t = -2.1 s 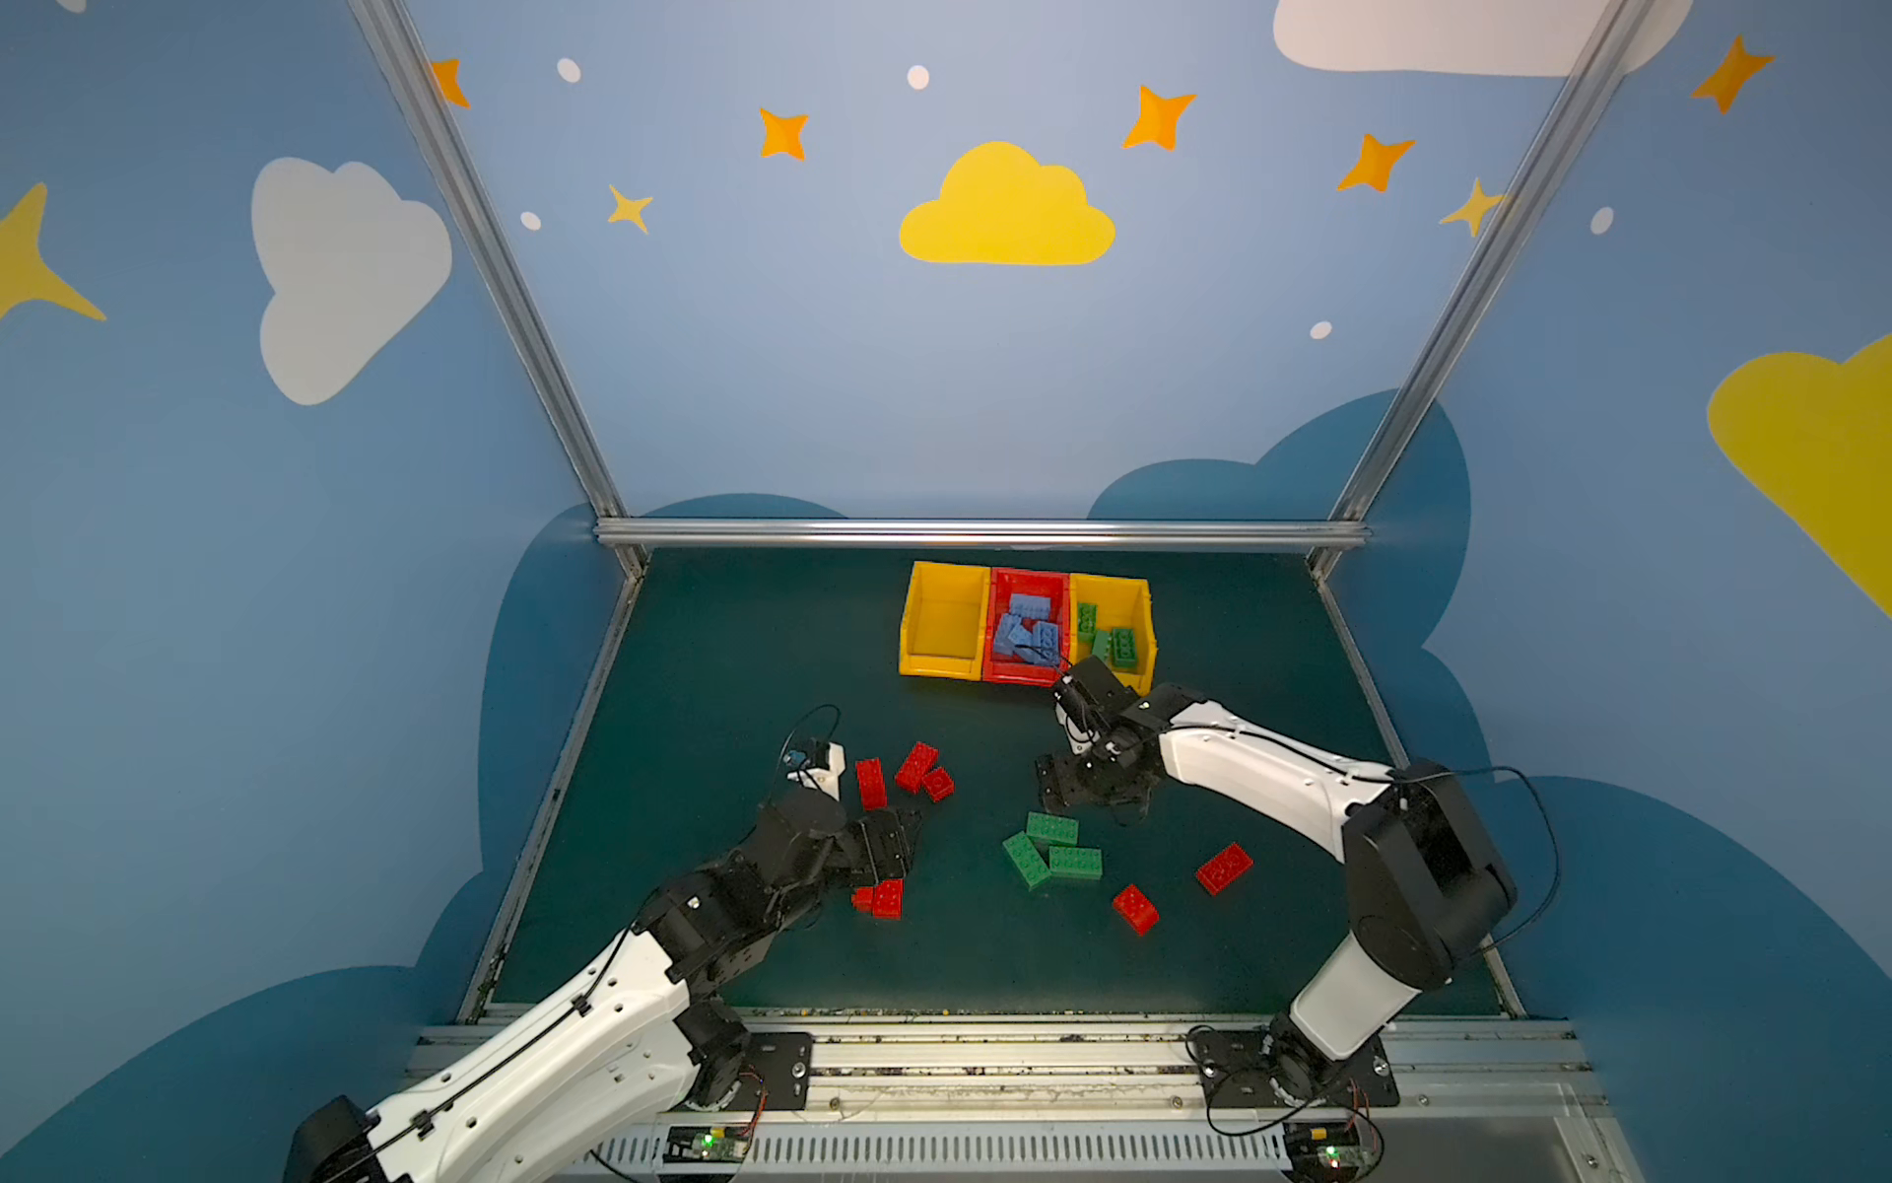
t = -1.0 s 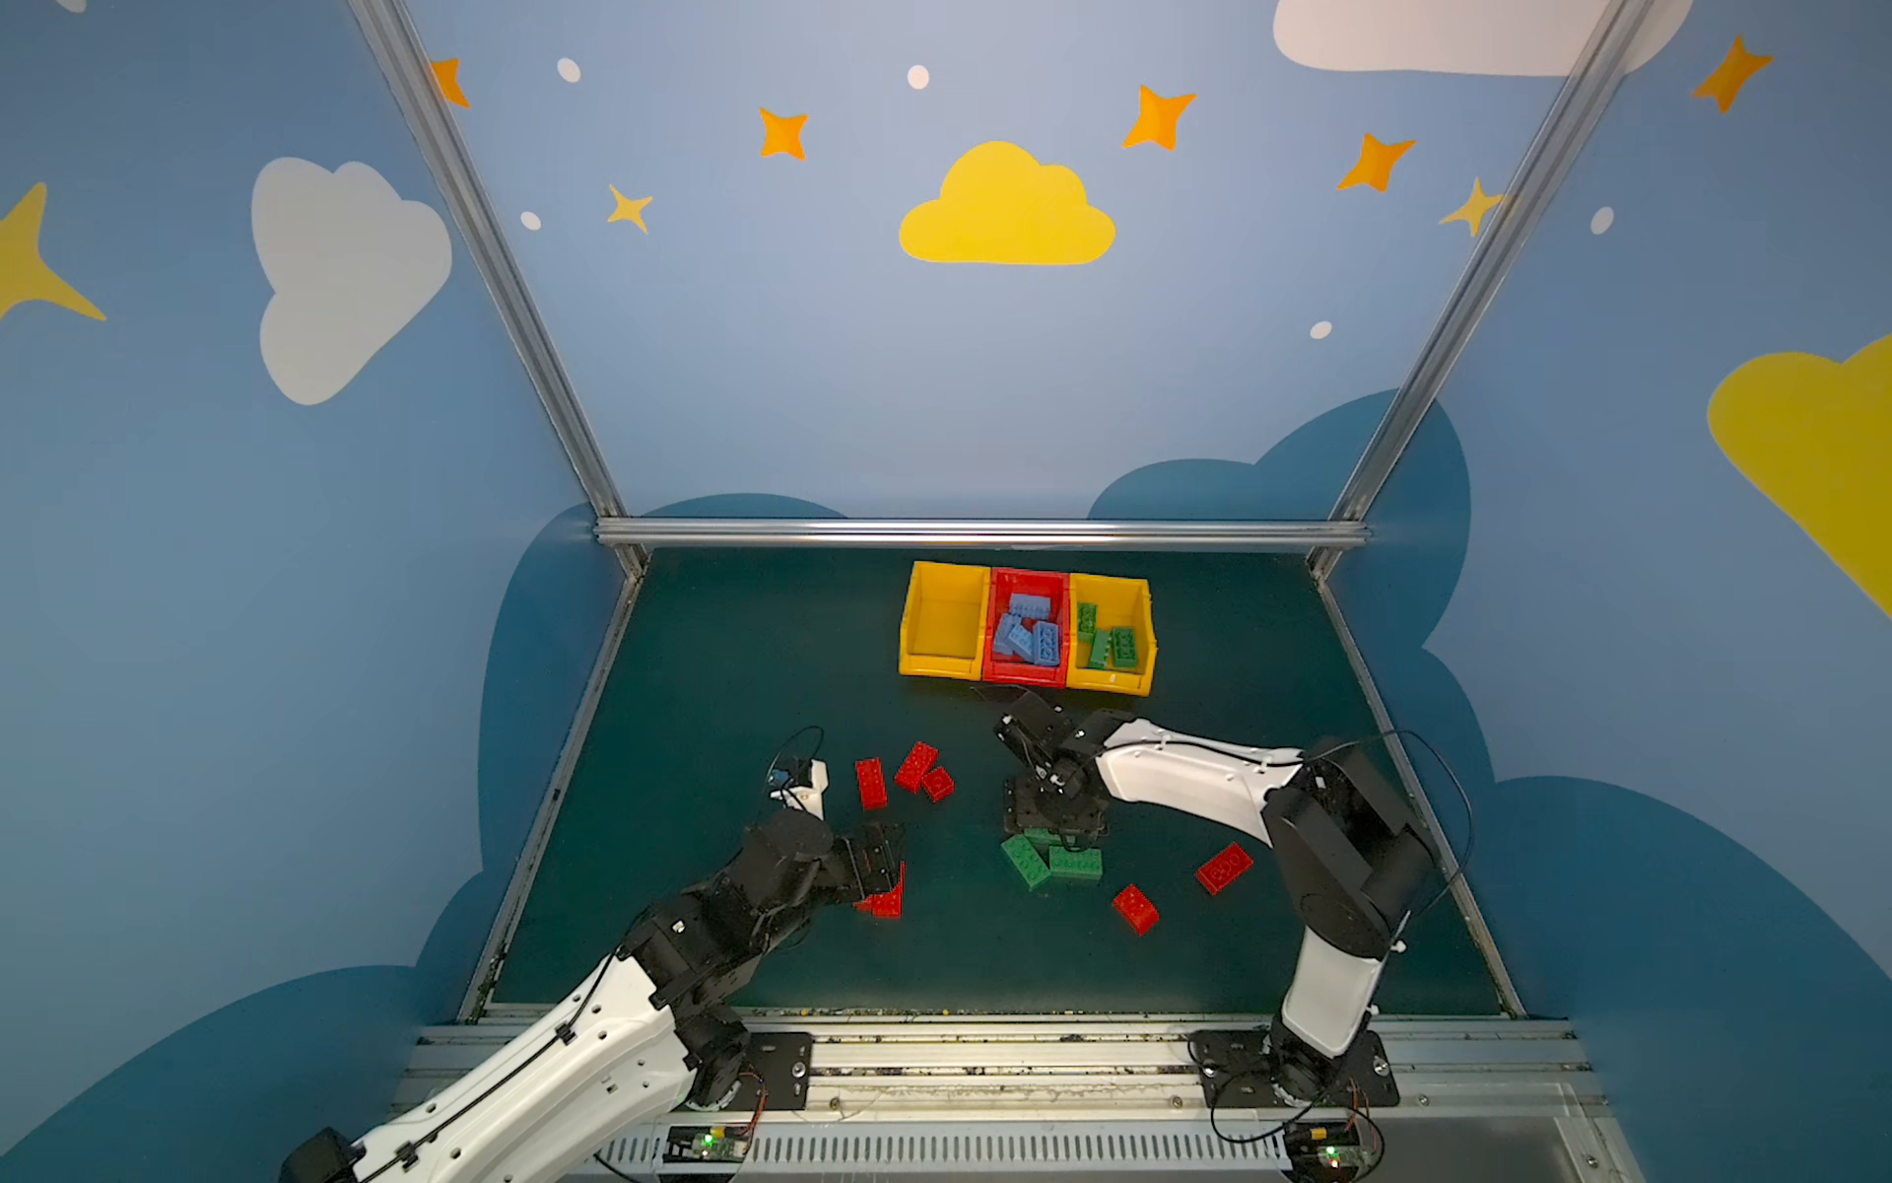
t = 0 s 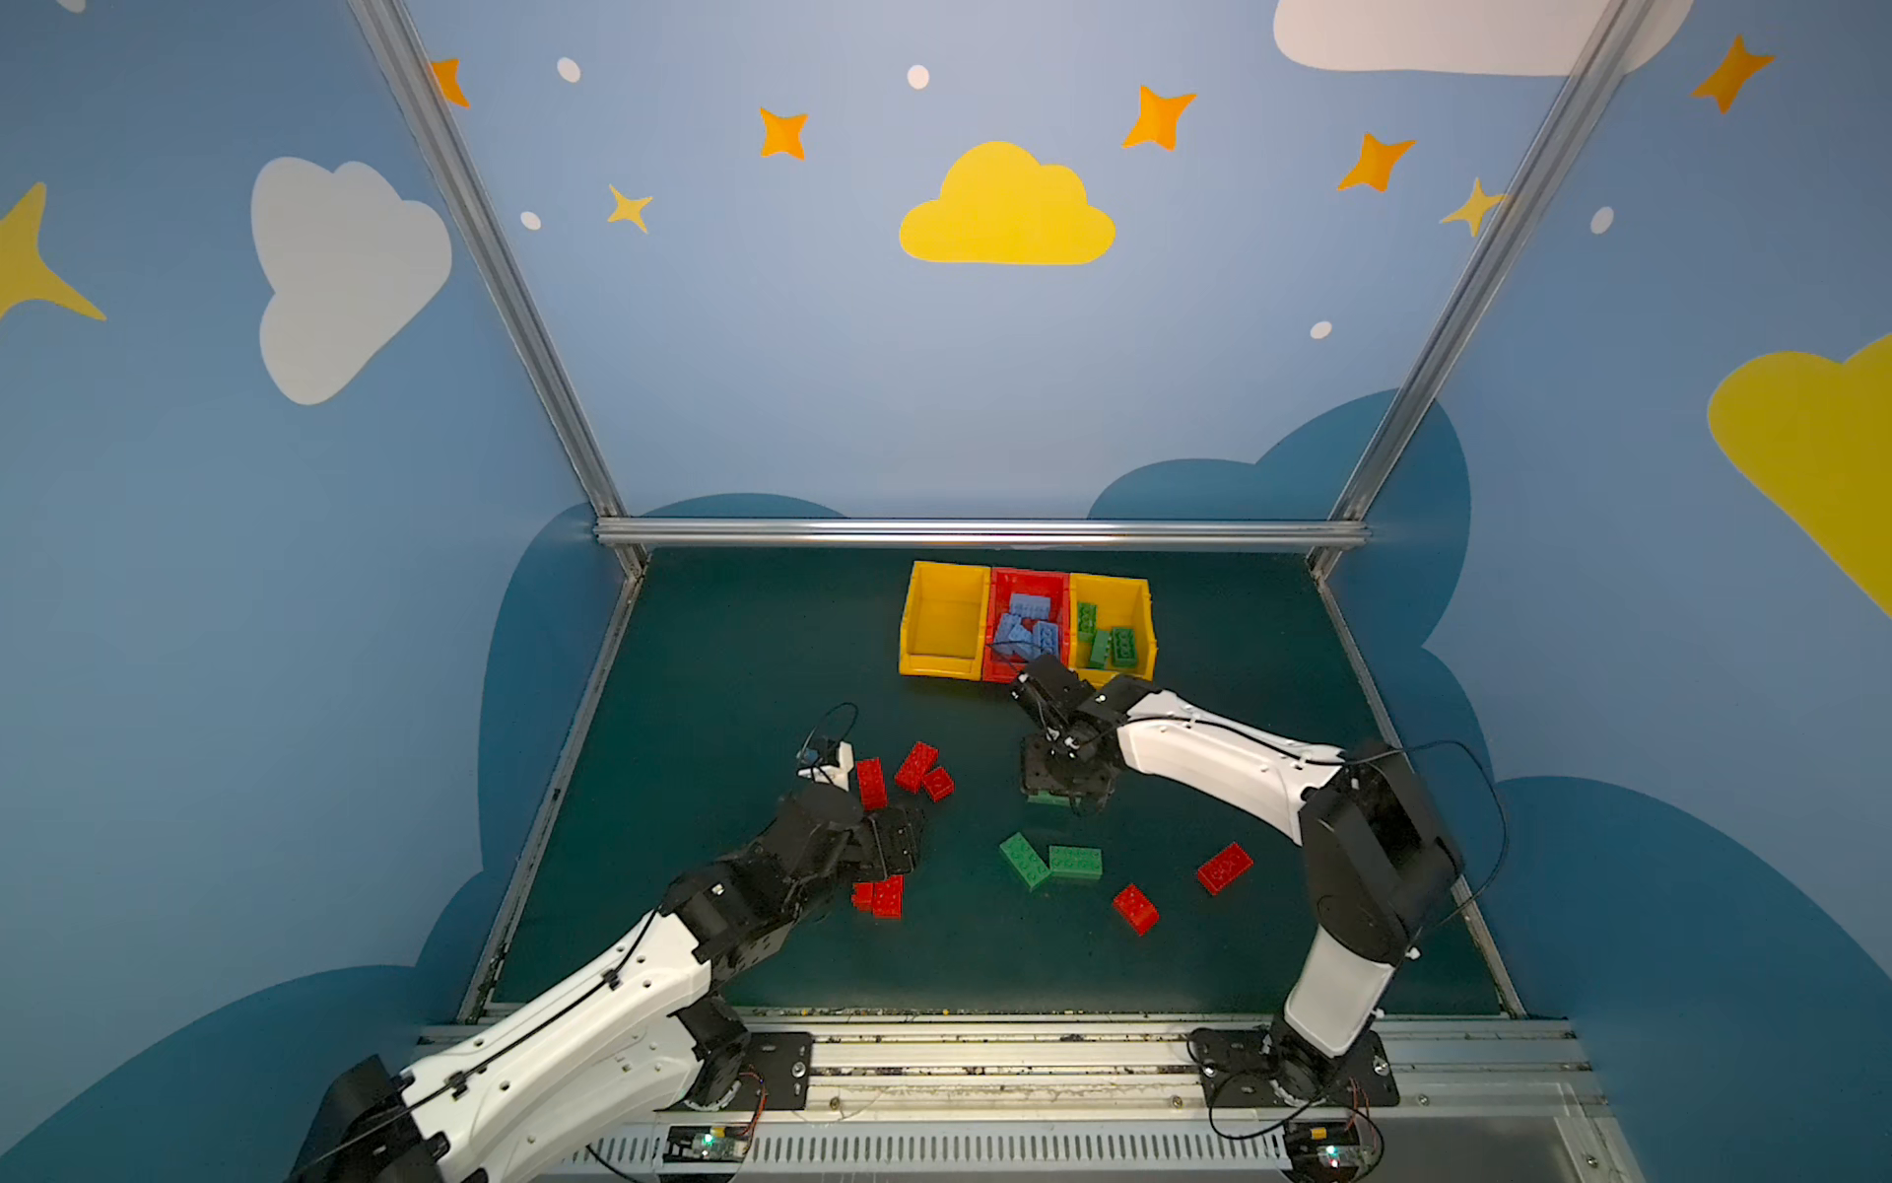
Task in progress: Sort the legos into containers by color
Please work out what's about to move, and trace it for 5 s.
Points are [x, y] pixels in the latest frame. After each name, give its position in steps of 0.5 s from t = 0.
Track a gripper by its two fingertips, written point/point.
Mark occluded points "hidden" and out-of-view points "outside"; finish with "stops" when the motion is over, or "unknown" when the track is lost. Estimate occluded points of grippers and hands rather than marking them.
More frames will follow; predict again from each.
green lego brick: [1049, 793] [1091, 742] [1115, 630] stops
green lego brick: [1076, 864] [1076, 864] [1076, 864] [1076, 864] [1076, 864] [1076, 864] [1076, 864] [1076, 864] [1079, 843] [1095, 742] [1111, 641]
left gripper: [911, 819]/[916, 861] [952, 784]/[955, 825] [949, 772]/[952, 813] [934, 769]/[937, 812] [919, 774]/[923, 818] [903, 813]/[910, 856] [893, 838]/[901, 879] [893, 841]/[900, 882] [899, 836]/[904, 878] [928, 803]/[931, 846] [958, 770]/[958, 814]
right gripper: [1049, 778]/[1046, 801] [1088, 725]/[1085, 751] [1115, 612]/[1112, 639] [1105, 606]/[1103, 637] [1094, 624]/[1094, 660] [1077, 740]/[1079, 782] [1067, 816]/[1070, 858] [1067, 831]/[1068, 868] [1071, 823]/[1071, 855] [1089, 723]/[1089, 753] [1108, 623]/[1108, 650]

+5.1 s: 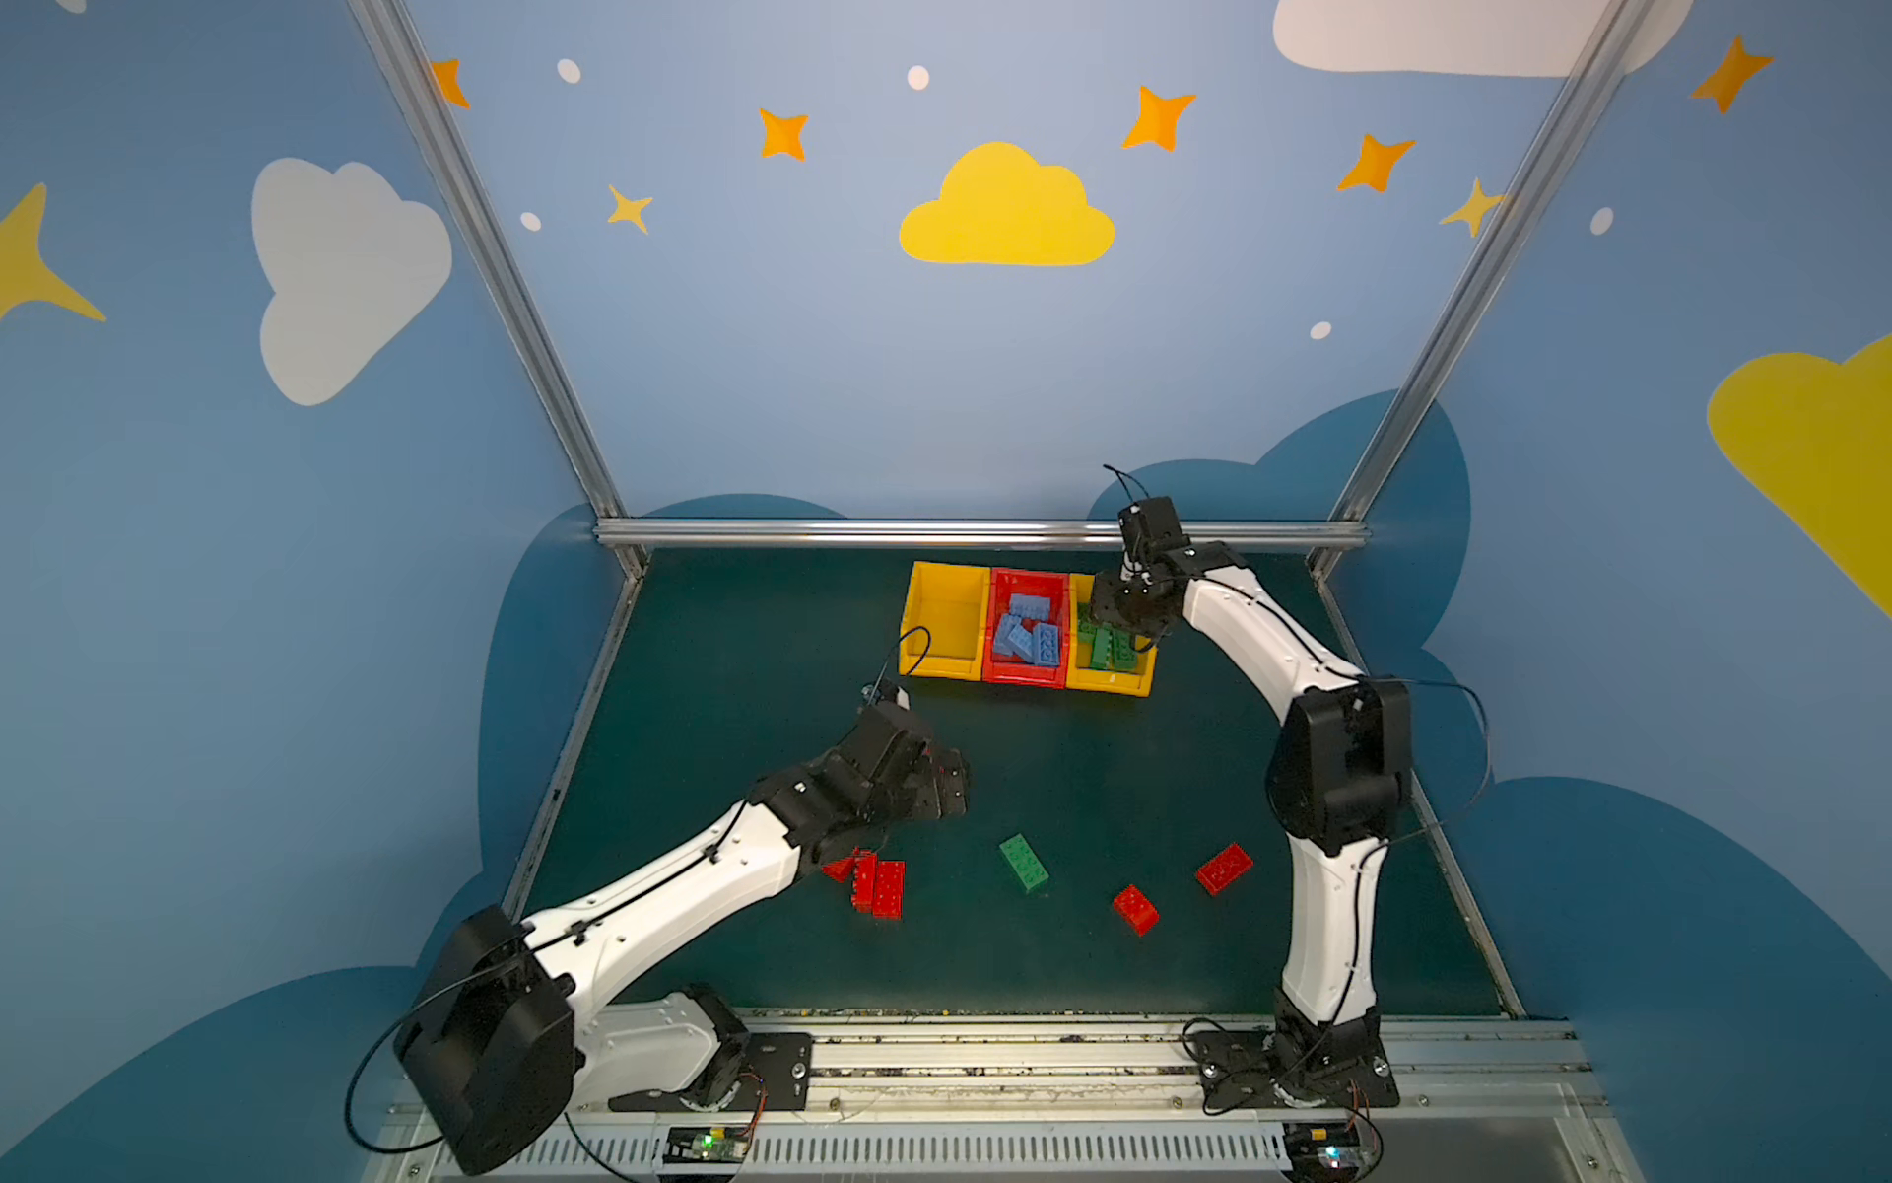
green lego brick: [1023, 861] [1023, 861] [1023, 861] [1023, 861] [1023, 861] [1023, 861] [1088, 694] [1101, 638] stops
left gripper: [964, 763]/[964, 807] [953, 749]/[954, 793] [913, 799]/[919, 840] [878, 830]/[887, 871] [843, 861]/[854, 902] [866, 852]/[875, 893] [906, 786]/[913, 828] [907, 736]/[917, 770] [892, 737]/[906, 767] [866, 782]/[893, 795] [860, 787]/[894, 794]
right gripper: [1112, 603]/[1112, 630] [1091, 614]/[1091, 648] [1046, 710]/[1049, 748] [1027, 778]/[1042, 809] [1008, 846]/[1035, 870] [1011, 855]/[1038, 867] [1079, 679]/[1097, 698] [1092, 603]/[1105, 630] [1083, 615]/[1088, 656] [1089, 706]/[1099, 748] [1095, 739]/[1109, 781]

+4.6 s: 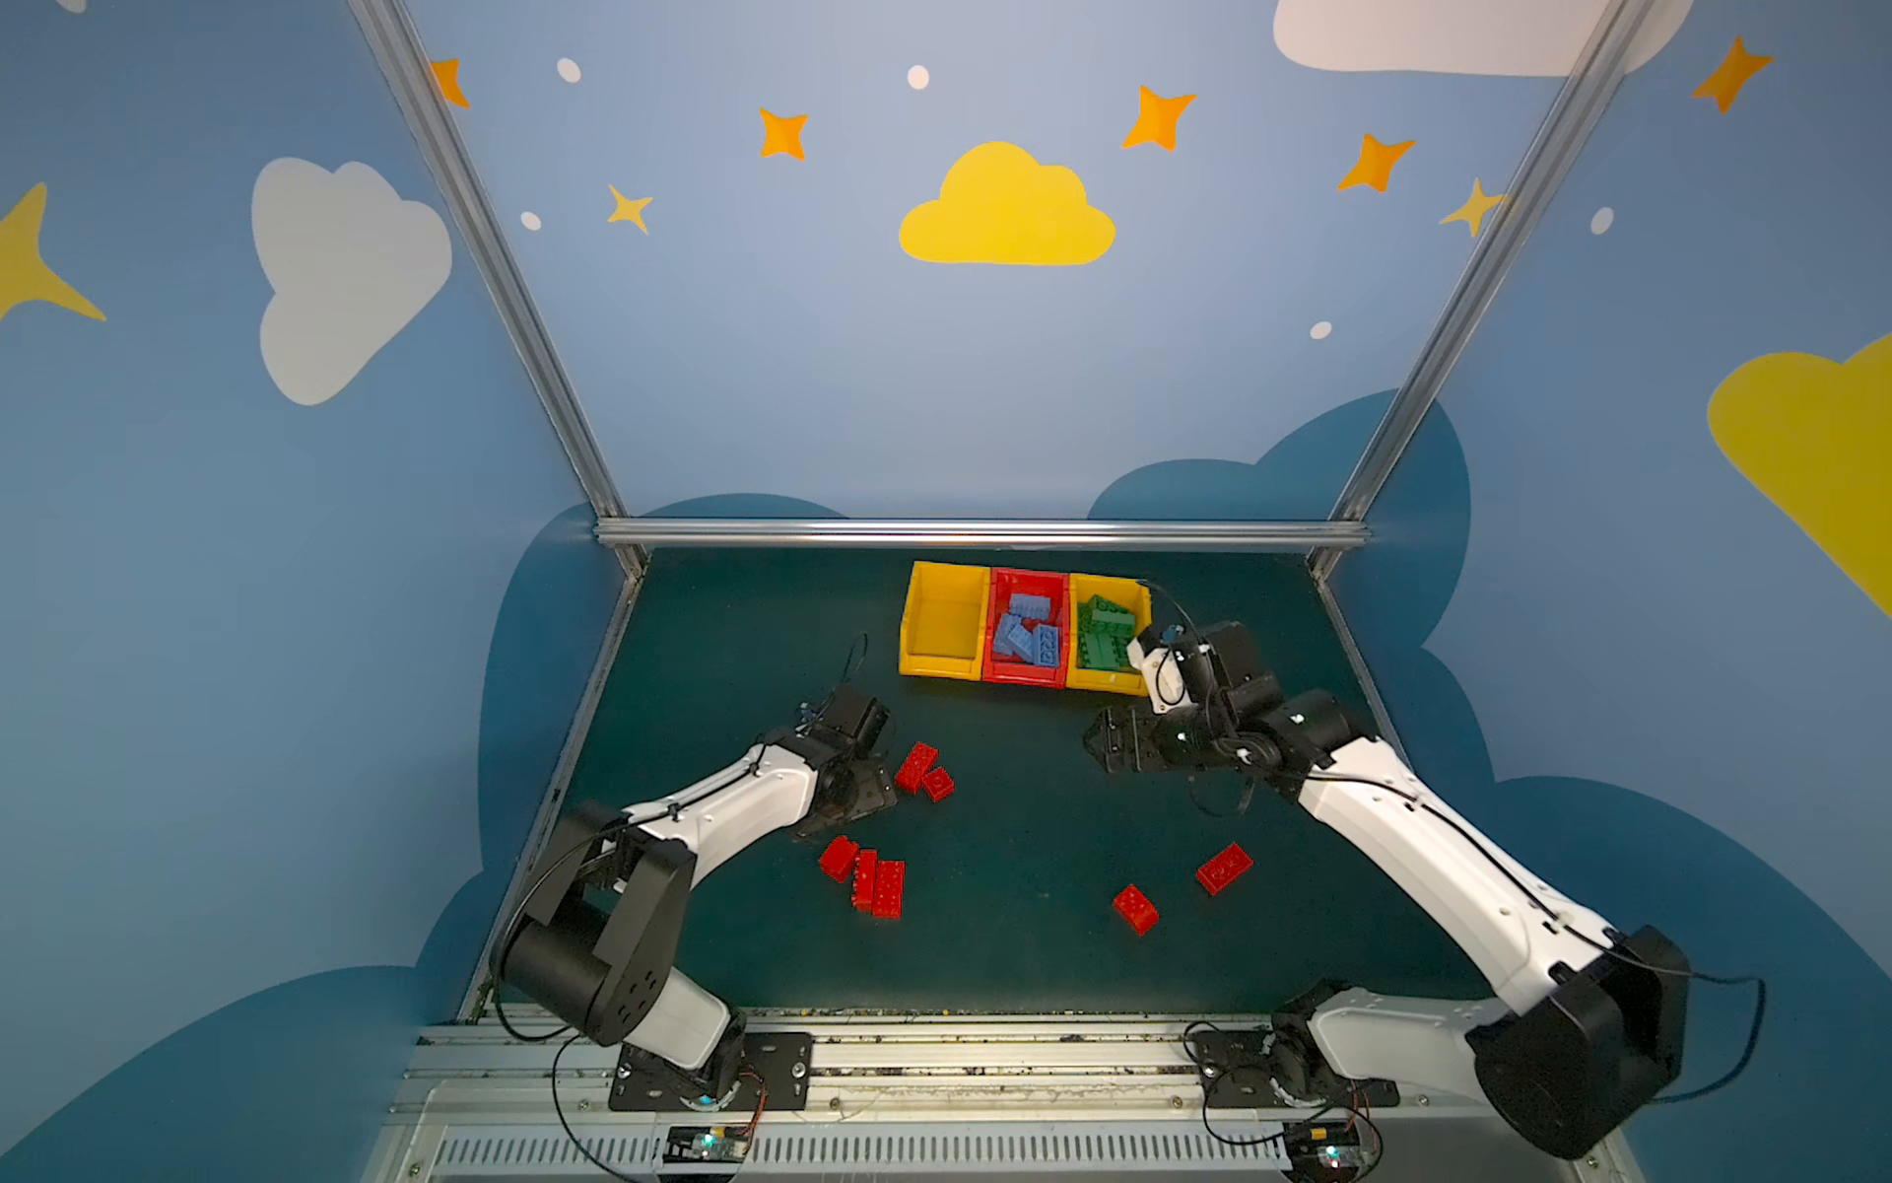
red lego brick: hidden hidden [881, 775] [869, 777] [902, 674] [922, 637] stops
left gripper: [860, 793]/[890, 801] [860, 785]/[895, 792] [865, 770]/[898, 773] [854, 773]/[887, 776] [892, 673]/[924, 676] [916, 627]/[954, 625] [922, 628]/[962, 625] [893, 745]/[931, 745] [898, 752]/[938, 755] stops
right gripper: [1091, 728]/[1103, 769] [1096, 742]/[1110, 784] [1097, 743]/[1112, 784] [1101, 738]/[1116, 779] [1100, 732]/[1115, 773] [1097, 728]/[1112, 768] [1093, 729]/[1109, 768] [1091, 763]/[1109, 801] [1090, 782]/[1107, 820] [1088, 801]/[1106, 839] [1086, 802]/[1104, 841]

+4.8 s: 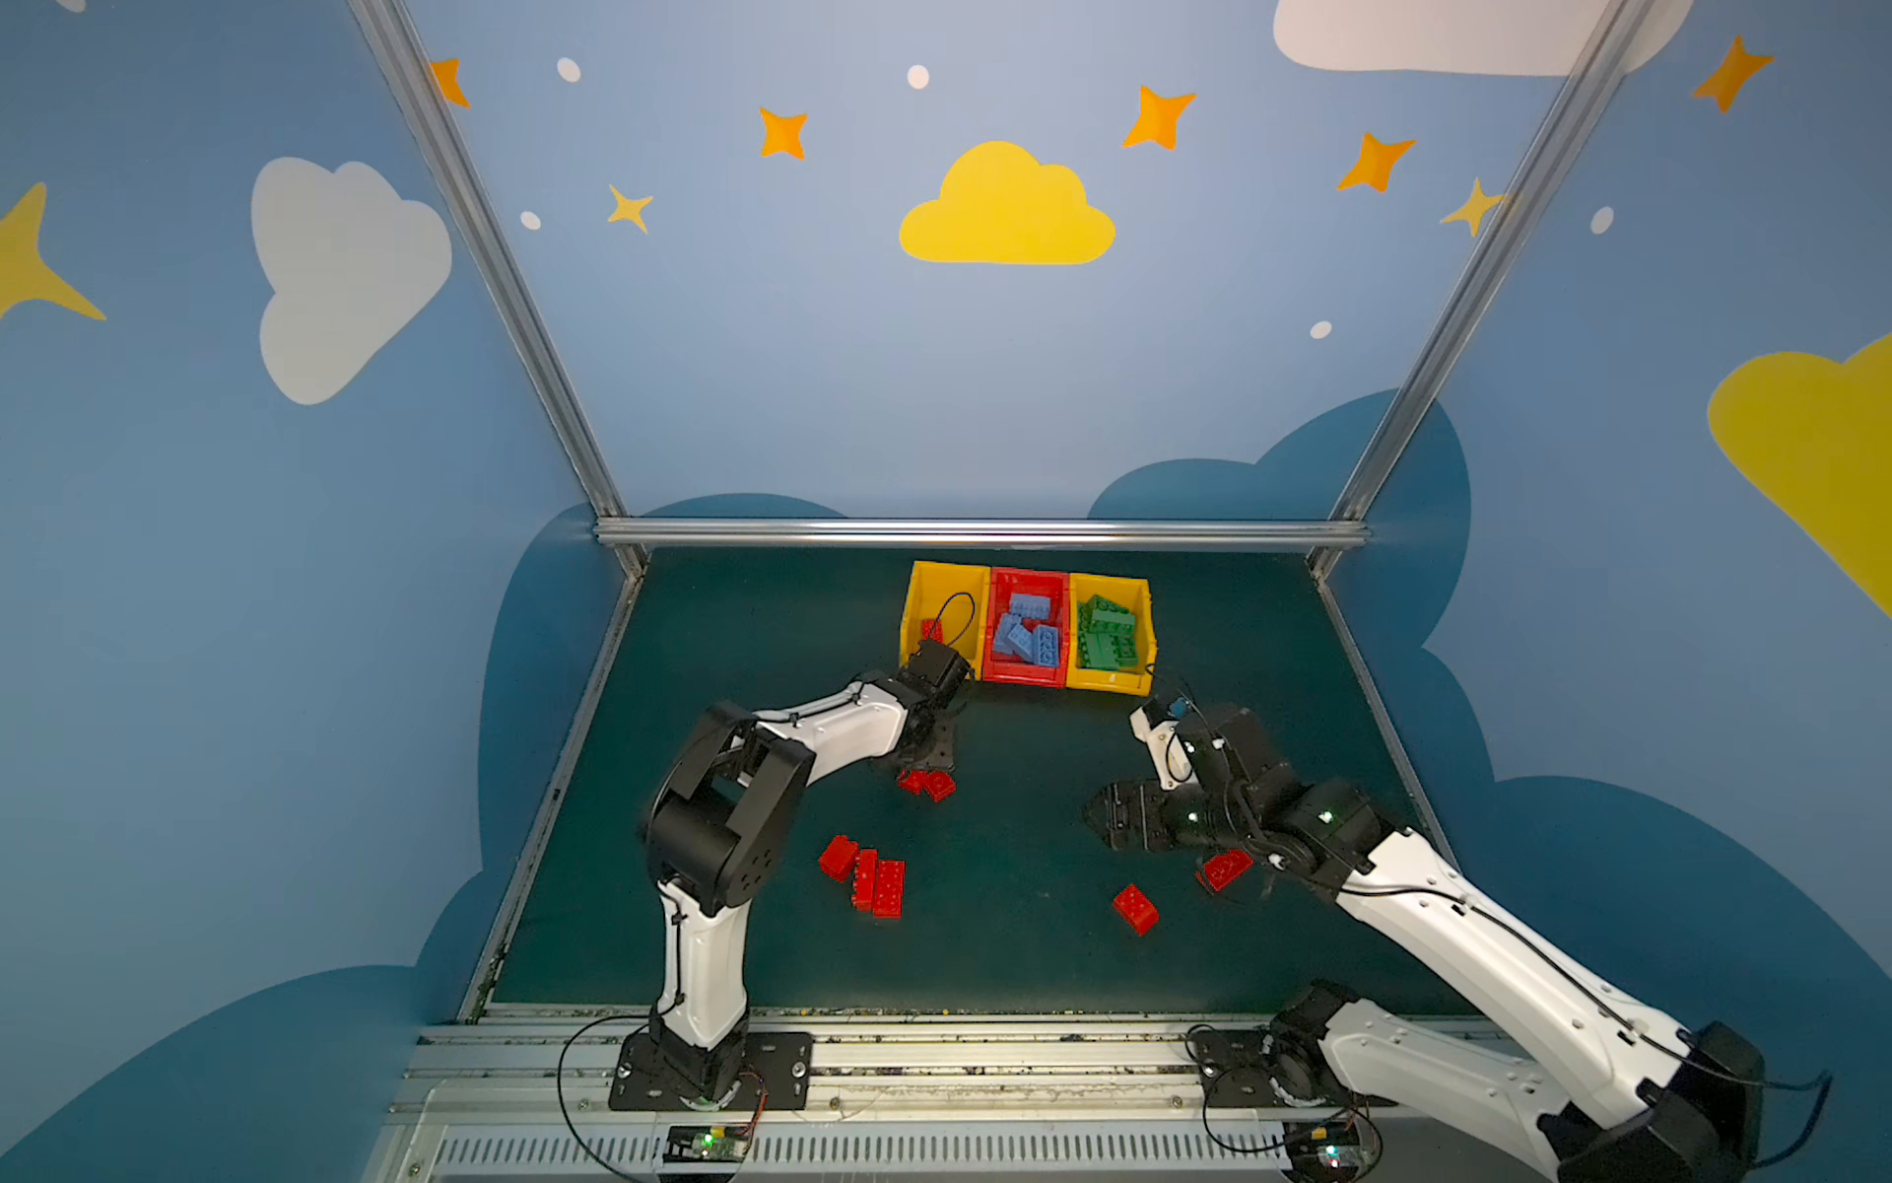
red lego brick: [916, 766] [915, 764] [926, 703] [932, 619] stops
left gripper: [905, 763]/[943, 769] [903, 759]/[938, 765] [917, 697]/[950, 702] [933, 608]/[969, 609] [936, 617]/[974, 617] [918, 786]/[961, 788] [928, 802]/[974, 802] [930, 794]/[971, 796] [928, 792]/[964, 795] [943, 705]/[976, 705] [936, 617]/[969, 616]
right gripper: [1088, 804]/[1106, 843] [1084, 799]/[1102, 839] [1087, 784]/[1105, 823] [1092, 752]/[1110, 789] [1088, 740]/[1106, 778] [1095, 797]/[1113, 835] [1101, 820]/[1119, 858] [1104, 822]/[1122, 861] [1106, 821]/[1123, 860] [1106, 799]/[1124, 837] [1096, 765]/[1114, 803]

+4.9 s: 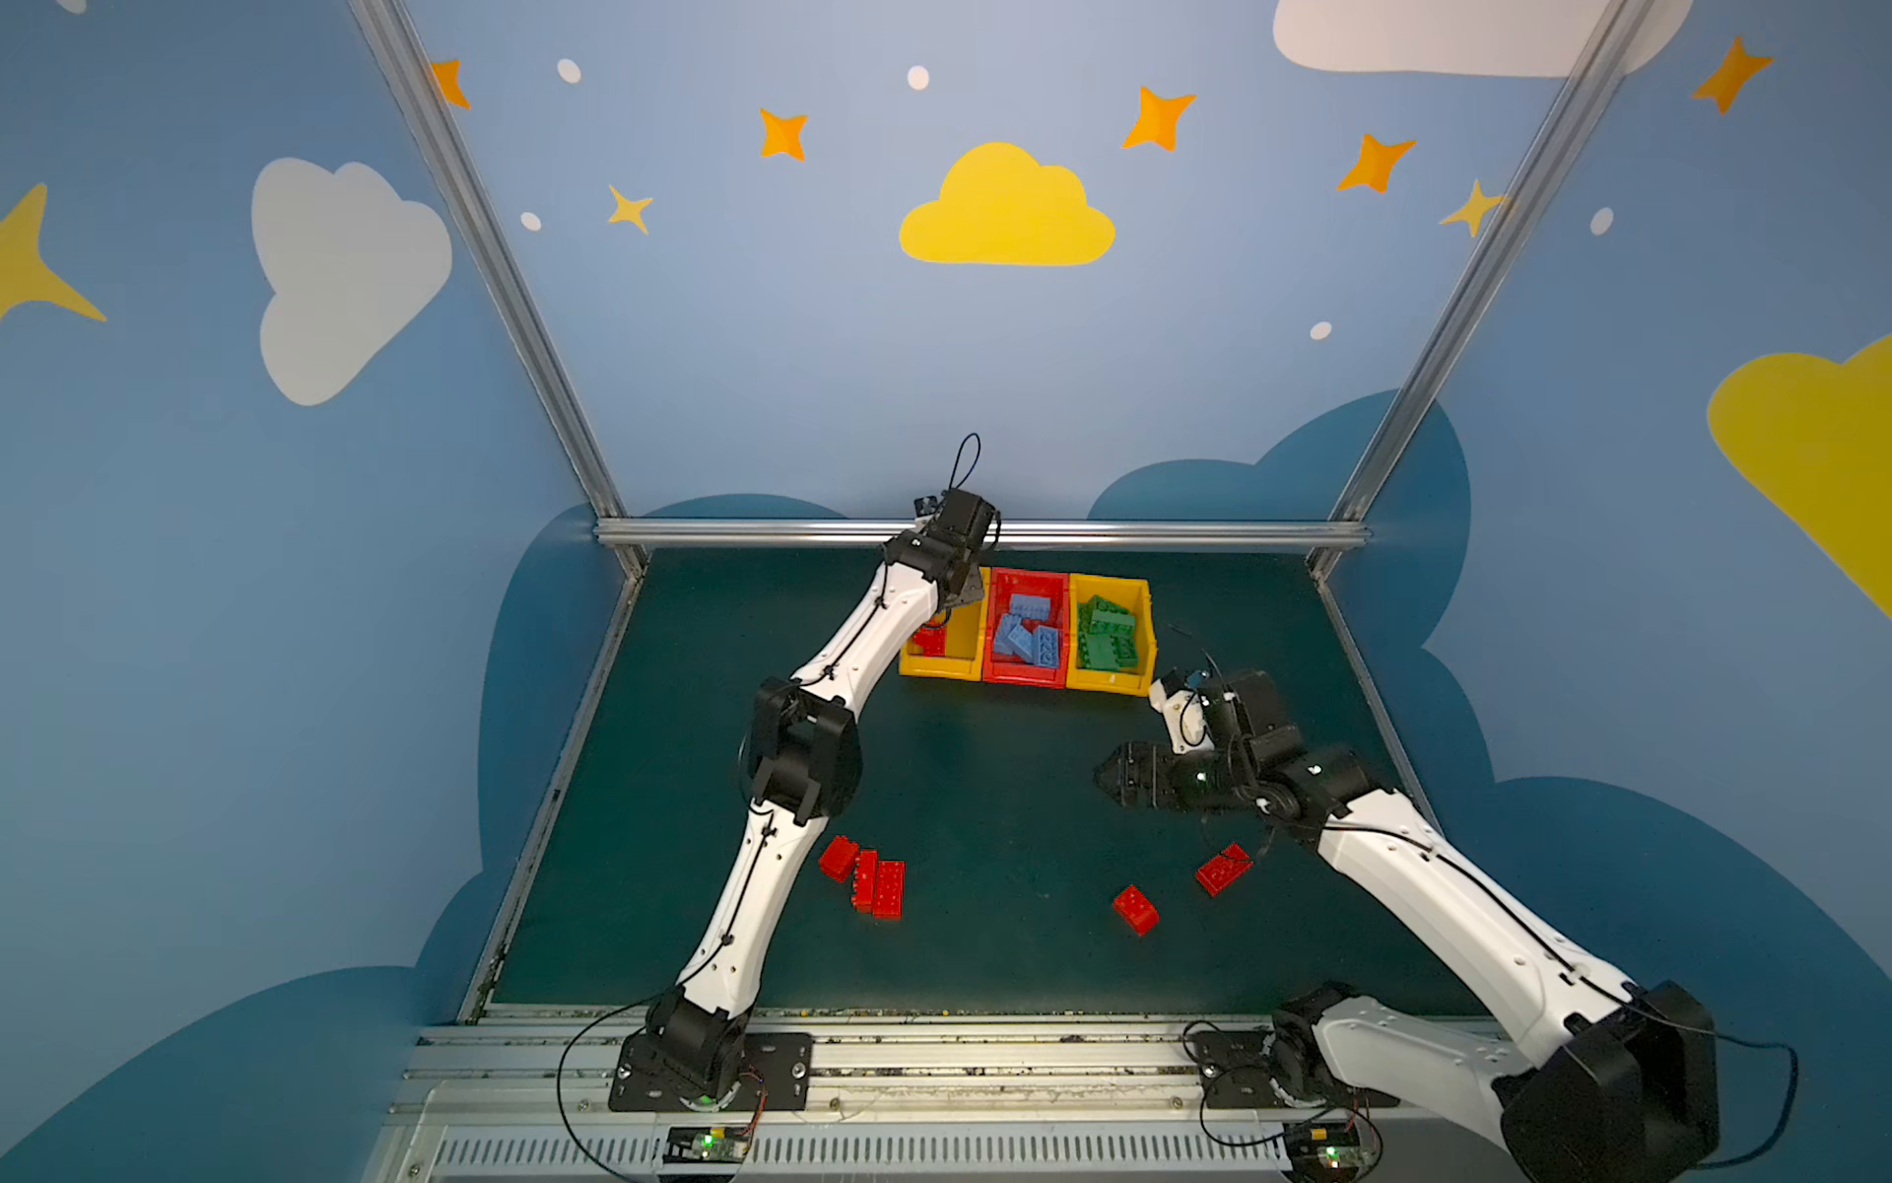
red lego brick: [839, 855] [839, 855] [839, 855] [839, 855] hidden hidden hidden hidden [961, 621] stops
left gripper: [943, 603]/[976, 603] [909, 672]/[945, 667] [876, 740]/[914, 730] [831, 855]/[869, 843] [831, 875]/[869, 864] [834, 875]/[871, 865] [846, 867]/[878, 858] [902, 713]/[934, 704] [927, 643]/[964, 638] [931, 632]/[969, 627] [875, 813]/[915, 799]
right gripper: [1097, 763]/[1115, 801] [1094, 772]/[1112, 811] [1091, 782]/[1109, 820] [1082, 804]/[1100, 843] [1088, 810]/[1106, 849] [1092, 816]/[1109, 854] [1094, 819]/[1112, 858] [1094, 810]/[1112, 849] [1087, 777]/[1105, 813] [1085, 763]/[1103, 801] [1073, 788]/[1091, 826]

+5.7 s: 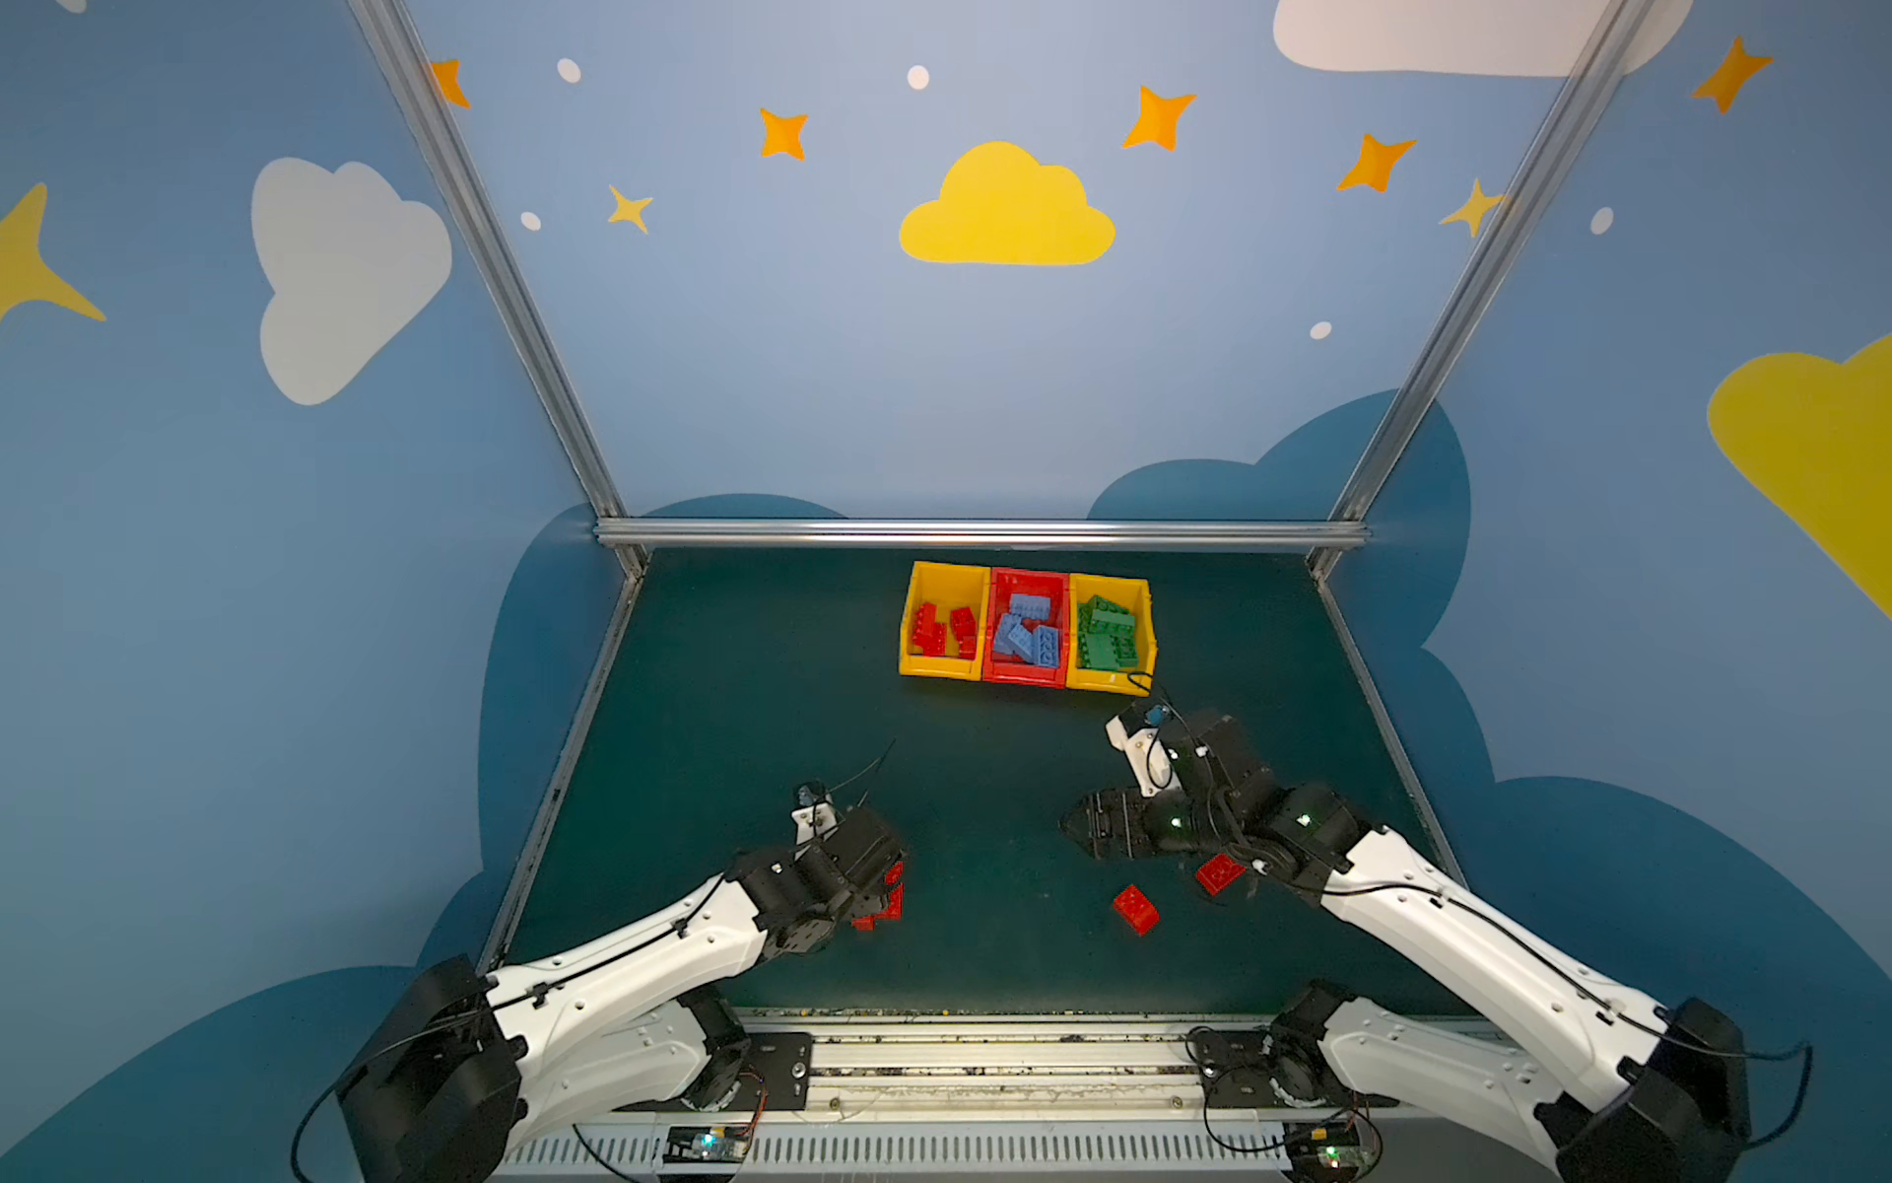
red lego brick: [863, 899] [863, 899] [878, 842] [924, 678] [948, 612] [946, 612] [946, 612] [946, 612] [946, 612] hidden [946, 612]
red lego brick: [890, 890] [890, 890] [890, 890] [890, 890] [890, 890] [890, 891] [890, 894] [893, 893] [920, 846] [946, 670] [946, 639]
left gripper: [839, 914]/[881, 899] [846, 920]/[878, 911] [864, 854]/[899, 845] [912, 682]/[947, 675] [936, 612]/[971, 609] [923, 652]/[962, 649] [899, 789]/[938, 786] [882, 904]/[920, 901] [914, 851]/[949, 848] [934, 671]/[970, 669] [934, 627]/[972, 627]
right gripper: [1067, 813]/[1085, 852] [1070, 819]/[1088, 858] [1074, 821]/[1092, 860] [1079, 806]/[1096, 845] [1076, 785]/[1094, 822] [1071, 779]/[1089, 815] [1077, 801]/[1095, 838] [1082, 819]/[1099, 858] [1082, 816]/[1100, 854] [1101, 791]/[1119, 829] [1093, 780]/[1110, 816]

